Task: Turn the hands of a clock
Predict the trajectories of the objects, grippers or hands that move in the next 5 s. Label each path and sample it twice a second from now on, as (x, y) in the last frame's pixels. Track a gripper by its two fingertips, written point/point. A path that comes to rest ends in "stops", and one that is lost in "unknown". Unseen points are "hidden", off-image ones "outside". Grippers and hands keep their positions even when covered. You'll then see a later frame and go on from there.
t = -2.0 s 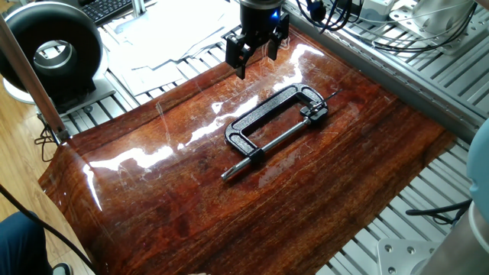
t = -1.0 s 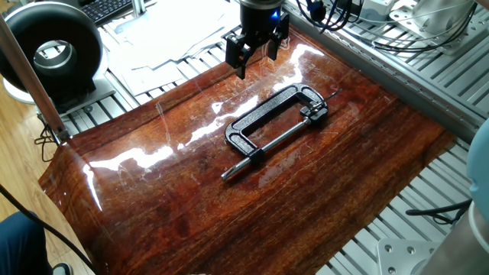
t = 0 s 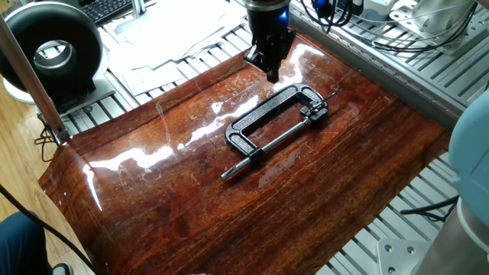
gripper: (274, 80)/(275, 80) (276, 81)/(276, 81) (276, 81)/(276, 81) (273, 79)/(274, 79) (271, 75)/(271, 75) (285, 76)/(285, 76) (287, 78)/(287, 77) (280, 76)/(280, 76) (286, 73)/(286, 73) (301, 77)/(301, 76) (314, 81)/(314, 80)

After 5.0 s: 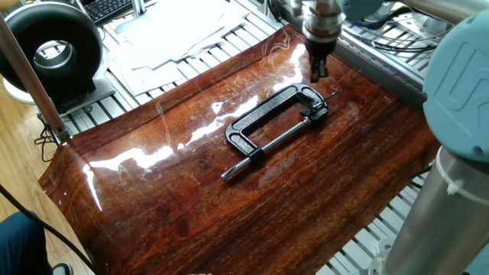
thin black clock hand: (325, 100) (325, 100) (326, 101) (329, 104) (332, 107) (334, 113) (333, 116) stops
gripper: (314, 81)/(314, 81) (323, 88)/(323, 88) (329, 94)/(329, 94) (335, 104)/(335, 104) (338, 110)/(337, 110) (338, 115)/(338, 115) (336, 119)/(336, 118) (336, 121)/(336, 121) (341, 116)/(341, 115) (336, 91)/(336, 91) (300, 81)/(300, 81)

